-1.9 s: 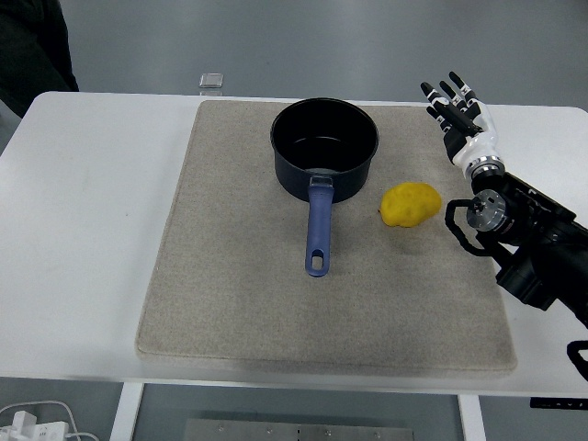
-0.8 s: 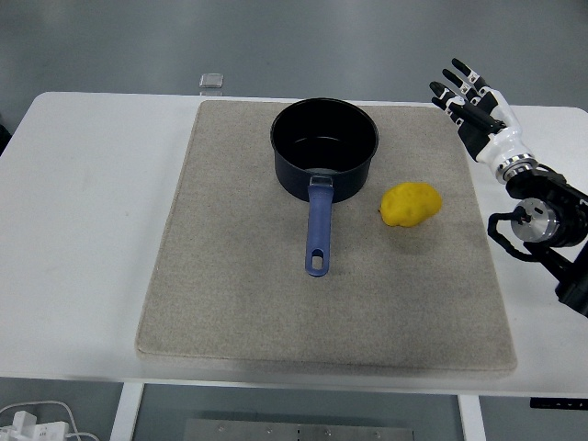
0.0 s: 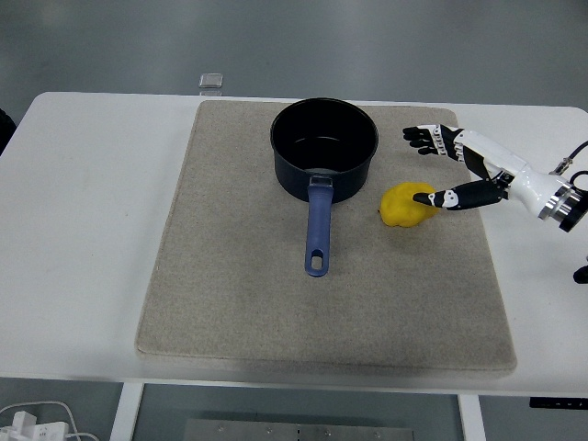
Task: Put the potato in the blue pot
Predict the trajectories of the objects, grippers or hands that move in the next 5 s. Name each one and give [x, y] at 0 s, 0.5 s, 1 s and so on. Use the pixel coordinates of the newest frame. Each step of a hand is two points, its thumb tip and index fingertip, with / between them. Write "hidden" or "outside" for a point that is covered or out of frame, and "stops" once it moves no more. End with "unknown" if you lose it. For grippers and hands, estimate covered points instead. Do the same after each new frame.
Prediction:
five-fingered robot hand: [414, 198]/[405, 130] [411, 199]/[397, 133] [401, 212]/[383, 150] [399, 220]/[380, 160] [401, 221]/[382, 161] [397, 225]/[380, 165] [398, 229]/[382, 169] [402, 233]/[386, 173] [403, 233]/[388, 175] [403, 232]/[388, 184] [403, 232]/[389, 189]

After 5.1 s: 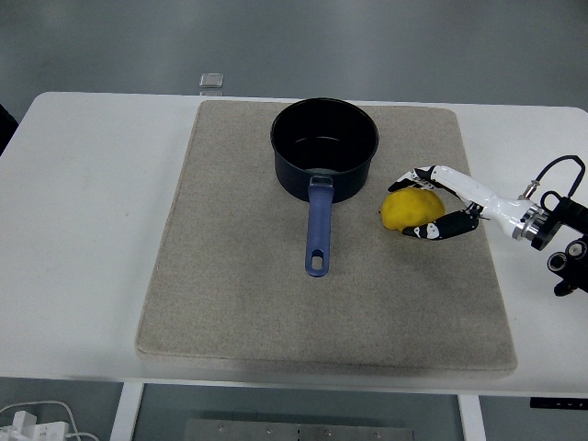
yellow potato: [413, 209] [412, 202] [410, 183] [407, 138] [380, 99] [318, 99] [306, 101] [308, 106] [319, 105] [330, 114] [336, 125]
five-fingered robot hand: [403, 232]/[390, 189] [403, 224]/[389, 181] [401, 204]/[388, 161] [397, 161]/[385, 114] [369, 122]/[356, 73] [308, 122]/[294, 74] [296, 124]/[281, 77] [298, 129]/[283, 82] [307, 127]/[295, 82] [318, 136]/[308, 92] [324, 145]/[315, 103]

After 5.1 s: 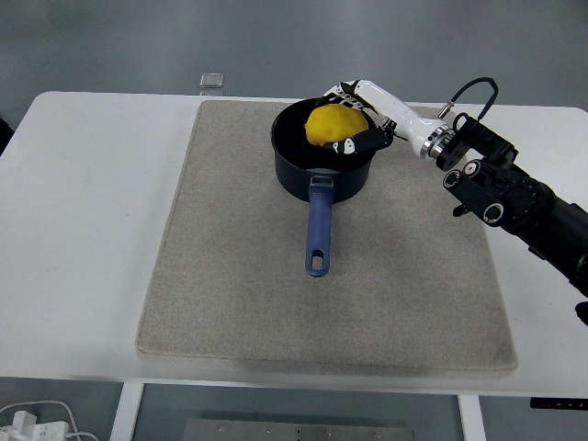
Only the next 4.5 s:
yellow potato: [336, 126] [337, 124] [338, 115] [333, 112] [329, 111] [321, 125] [306, 152] stops
five-fingered robot hand: [324, 146]/[316, 104] [325, 144]/[317, 102] [324, 134]/[321, 91] [319, 132]/[317, 88] [315, 130]/[316, 77] [315, 129]/[319, 62] [323, 115]/[330, 54] [357, 68]/[383, 26] [443, 80]/[459, 49] [453, 84]/[470, 53]

